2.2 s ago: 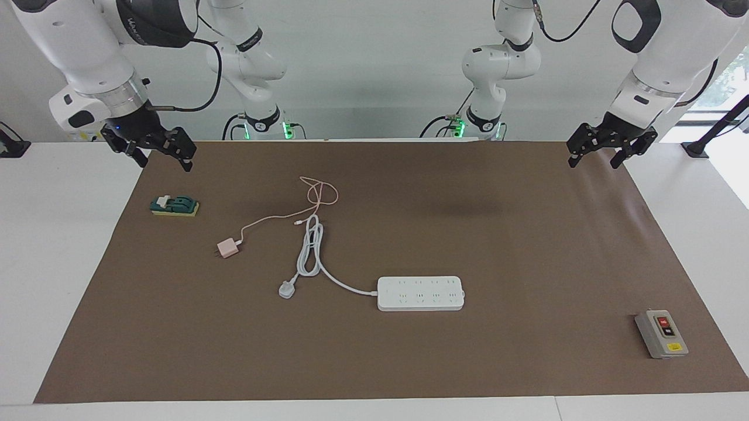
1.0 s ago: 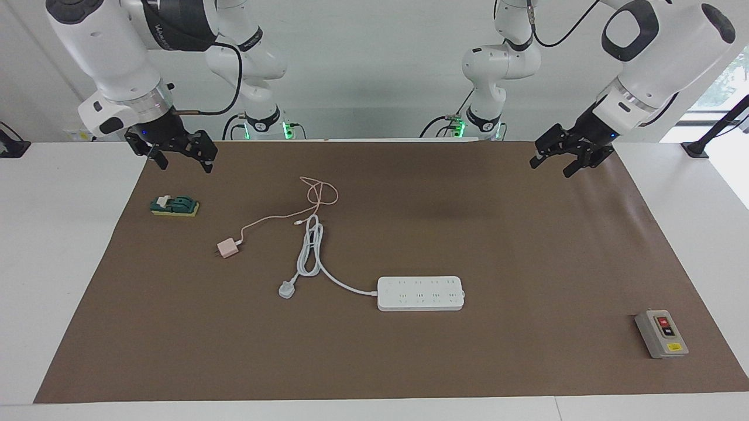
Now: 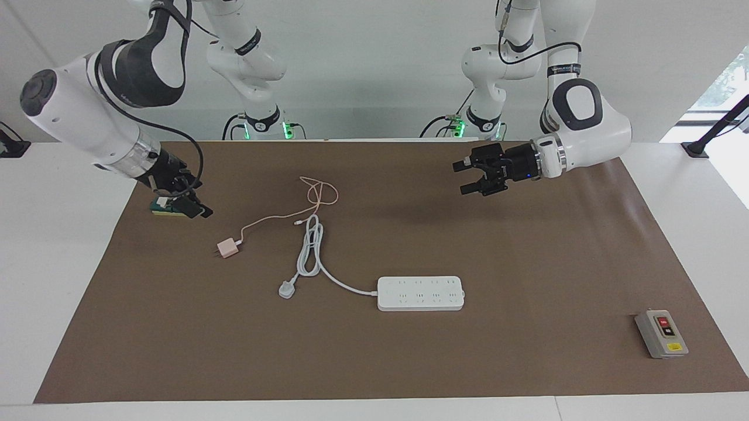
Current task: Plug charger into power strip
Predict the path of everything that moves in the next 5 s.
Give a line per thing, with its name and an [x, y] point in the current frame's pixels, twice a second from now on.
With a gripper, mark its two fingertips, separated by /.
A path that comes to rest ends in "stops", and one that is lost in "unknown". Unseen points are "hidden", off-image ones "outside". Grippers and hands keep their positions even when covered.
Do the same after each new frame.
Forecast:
pink charger with cable: [228, 248] [228, 248] [228, 248] [228, 248] [228, 248] [228, 247] [228, 246] [229, 244] [249, 241] [292, 233] [342, 225]
robot's left gripper: [456, 169]/[463, 190] [447, 187]/[442, 207] [429, 186]/[421, 206] [429, 191]/[423, 211] [428, 195]/[423, 214] stops
robot's right gripper: [200, 187]/[210, 213] [214, 215]/[224, 241] [208, 232]/[216, 257] [217, 238]/[226, 262] [221, 236]/[230, 260] [222, 236]/[231, 260] [224, 237]/[232, 259] [229, 242]/[233, 254] [246, 241]/[248, 253] [296, 228]/[297, 243] [337, 223]/[339, 238]

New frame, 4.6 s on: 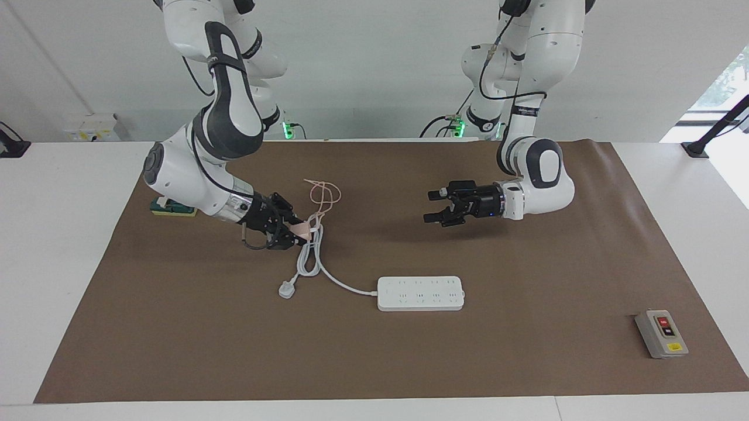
pink charger with cable: [300, 232] [353, 224] [395, 214] [406, 212] [412, 210] stops
robot's left gripper: [431, 197]/[427, 218] [431, 197]/[426, 218] [429, 198]/[425, 219] [425, 200]/[422, 220] [424, 203]/[422, 224] [423, 207]/[422, 227] [424, 209]/[425, 229] [424, 204]/[427, 225] [416, 203]/[419, 223] [413, 208]/[416, 221] [413, 211]/[414, 218]
robot's right gripper: [302, 227]/[304, 242] [352, 221]/[353, 236] [396, 209]/[398, 223] [410, 203]/[412, 217] stops

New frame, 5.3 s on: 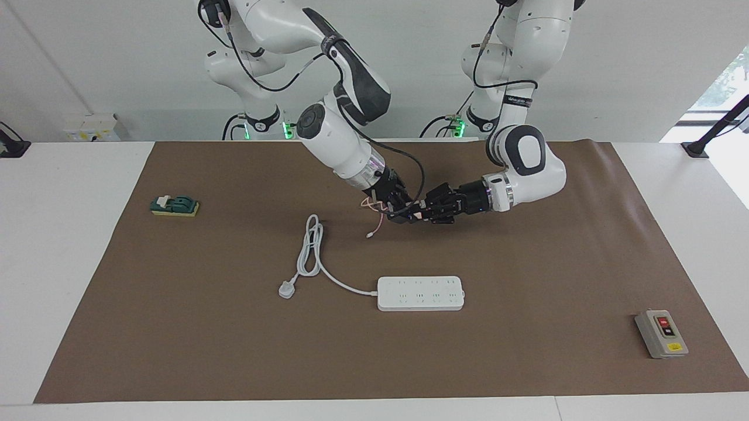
pink charger with cable: [414, 209] [423, 214] [455, 218] [503, 213] [533, 202] [553, 195] [568, 197] [550, 201] [523, 219] [497, 239] [479, 255]
robot's left gripper: [413, 211]/[414, 218] [417, 213]/[418, 220] [454, 224]/[456, 229] [509, 212]/[516, 214] [530, 201]/[539, 201] [555, 197]/[564, 194] [574, 202]/[579, 195] [563, 206]/[562, 197] [529, 224]/[526, 214] [506, 244]/[504, 233] [486, 265]/[484, 253]
robot's right gripper: [411, 206]/[414, 220] [408, 197]/[412, 225] [396, 200]/[405, 225] [349, 209]/[369, 228] [291, 219]/[322, 228] [217, 203]/[255, 205] [202, 178]/[242, 180] [181, 181]/[222, 181] [189, 178]/[230, 177] [188, 164]/[230, 163] [186, 156]/[228, 155]

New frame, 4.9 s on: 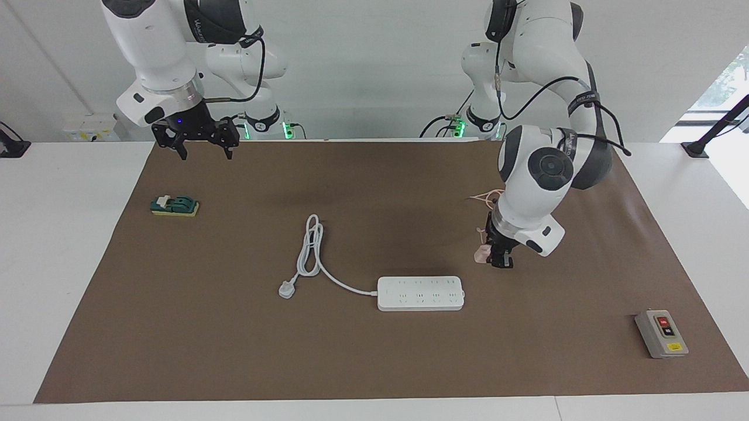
pink charger with cable: [483, 254] [469, 259] [461, 265] [456, 267] [453, 269] [455, 273] [457, 278] stops
robot's left gripper: [492, 259]/[490, 248] [475, 267]/[473, 255] [470, 272]/[469, 261] [465, 272]/[463, 261] [461, 273]/[460, 262] [463, 278]/[461, 267] [465, 282]/[463, 271] [463, 282]/[461, 271] stops
robot's right gripper: [186, 157]/[228, 156] [187, 156]/[229, 155] [185, 156]/[227, 155] [172, 155]/[214, 156] [151, 151]/[192, 152] stops

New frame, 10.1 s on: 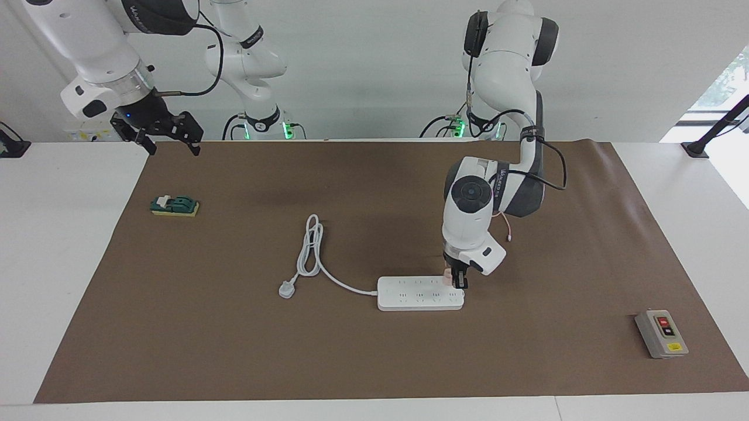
robot's left gripper: [457, 283]/[455, 272] [457, 283]/[455, 272] [456, 283]/[455, 271] [458, 283]/[457, 253] [491, 260]/[493, 229] [545, 207]/[564, 183] [590, 140]/[621, 128] [586, 133]/[619, 124] [581, 132]/[617, 128] [563, 132]/[602, 132] [560, 131]/[598, 131]

